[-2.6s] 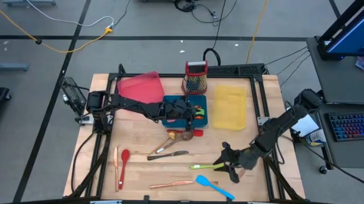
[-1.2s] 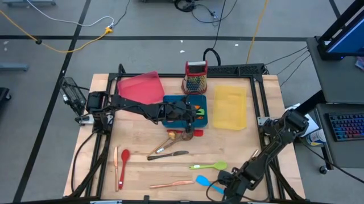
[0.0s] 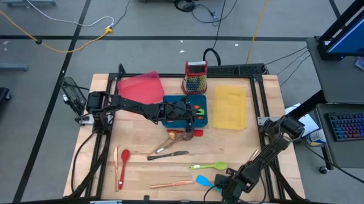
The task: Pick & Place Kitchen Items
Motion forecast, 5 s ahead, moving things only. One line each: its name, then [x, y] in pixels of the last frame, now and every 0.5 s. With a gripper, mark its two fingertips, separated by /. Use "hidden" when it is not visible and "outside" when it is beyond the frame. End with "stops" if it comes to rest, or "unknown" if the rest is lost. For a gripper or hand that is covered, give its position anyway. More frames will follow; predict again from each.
blue silicone spatula: [214, 187] [213, 188] [213, 190] [212, 191] [212, 192] [211, 192] [209, 192] [208, 192] stops
robot's left gripper: [201, 111]/[202, 115] [201, 111]/[202, 115] [201, 111]/[202, 115] [202, 121]/[203, 124] [198, 158]/[195, 164] [193, 170]/[192, 177] [194, 180]/[194, 186] [193, 184]/[192, 190] [195, 187]/[194, 194] [192, 192]/[191, 196] [192, 191]/[192, 191]
robot's right gripper: [223, 197]/[224, 192] [223, 198]/[224, 193] [225, 191]/[225, 190] [222, 193]/[222, 193] [221, 192]/[221, 191] [219, 190]/[218, 190] [217, 189]/[217, 189] [217, 188]/[217, 188] [215, 188]/[215, 187] stops

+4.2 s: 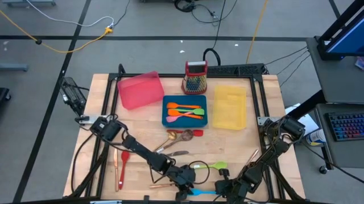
blue silicone spatula: [207, 192] [206, 192] [205, 190] [202, 181] [198, 172] [195, 160] [192, 137] [184, 116] [181, 110] [181, 113] [181, 114]
robot's left gripper: [194, 189]/[193, 195] [192, 191]/[192, 193] [192, 191]/[192, 191] [193, 191]/[193, 191] [191, 180]/[191, 180] [182, 160]/[182, 160] [177, 139]/[177, 139] [175, 118]/[175, 118] [172, 111]/[172, 112] stops
robot's right gripper: [215, 188]/[215, 187] [215, 187]/[215, 186] [214, 189]/[214, 187] [212, 188]/[210, 181] [210, 186]/[209, 179] [205, 175]/[204, 169] [203, 173]/[203, 167] [203, 173]/[203, 167] [203, 173]/[203, 167] [202, 171]/[201, 165] [199, 166]/[199, 160]

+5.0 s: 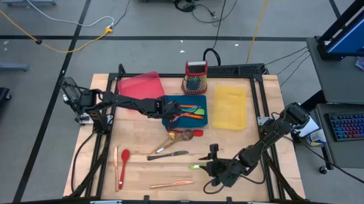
robot's left gripper: [172, 111]/[173, 113] [173, 111]/[174, 115] [174, 111]/[176, 115] [169, 115]/[170, 120] [162, 127]/[163, 132] [158, 139]/[159, 144] [159, 146]/[160, 151] [160, 148]/[160, 152] [161, 147]/[161, 151] stops
robot's right gripper: [199, 166]/[199, 160] [200, 170]/[199, 161] [200, 170]/[199, 161] [200, 170]/[199, 161] [200, 170]/[199, 161] [200, 170]/[199, 161] [200, 170]/[199, 161] [204, 176]/[201, 167] [225, 174]/[222, 166] [252, 167]/[249, 159] [251, 161]/[250, 158]

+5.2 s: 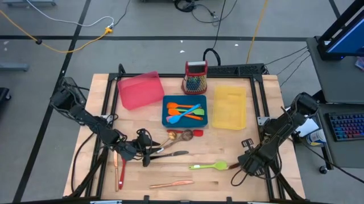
copper table knife: [243, 163] [235, 166] [228, 170] [225, 172] [223, 174] [222, 175] [221, 176] [220, 176] [220, 176] [220, 173] [220, 170]
robot's left gripper: [161, 145]/[162, 149] [167, 142]/[167, 147] [188, 149]/[187, 154] [209, 165]/[208, 171] [210, 170]/[208, 178] [210, 170]/[208, 178] [210, 170]/[209, 178] [211, 169]/[210, 178] [211, 168]/[210, 176] [212, 166]/[211, 174] [210, 171]/[209, 179]
robot's right gripper: [250, 161]/[249, 159] [245, 162]/[245, 161] [237, 168]/[236, 167] [234, 171]/[233, 170] [233, 170]/[233, 170] [231, 174]/[230, 172] [232, 175]/[230, 172] [232, 172]/[231, 169] [230, 168]/[229, 165] [228, 168]/[228, 167] [225, 168]/[225, 167]

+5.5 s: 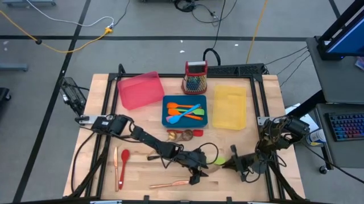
copper table knife: [220, 167] [218, 164] [217, 161] [219, 150] [223, 134] [227, 117] [228, 110] stops
robot's left gripper: [209, 169]/[208, 176] [206, 169]/[206, 176] [205, 152]/[205, 160] [195, 134]/[196, 142] [185, 123]/[186, 132] [196, 122]/[198, 131] [204, 120]/[207, 129] [205, 116]/[208, 126] [200, 115]/[203, 124] [193, 113]/[196, 121] [183, 112]/[187, 120]
robot's right gripper: [222, 168]/[222, 166] [222, 169]/[222, 168] [219, 165]/[219, 163] [218, 149]/[218, 148] [226, 119]/[226, 118] [228, 111]/[229, 110] [229, 112]/[230, 110] [227, 112]/[230, 109] [226, 112]/[229, 109] [222, 116]/[226, 112] [221, 120]/[225, 115]

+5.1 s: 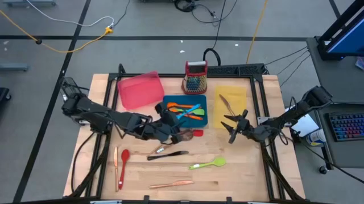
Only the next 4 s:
robot's left gripper: [180, 111]/[184, 119] [167, 115]/[171, 122] [168, 122]/[170, 130] [168, 120]/[170, 128] [169, 119]/[172, 127] [172, 128]/[172, 136] [170, 129]/[171, 137] [171, 132]/[171, 140] [170, 136]/[170, 145]
robot's right gripper: [221, 122]/[224, 116] [218, 129]/[220, 123] [213, 134]/[214, 128] [207, 143]/[207, 136] [204, 150]/[204, 143] [206, 158]/[205, 151] stops

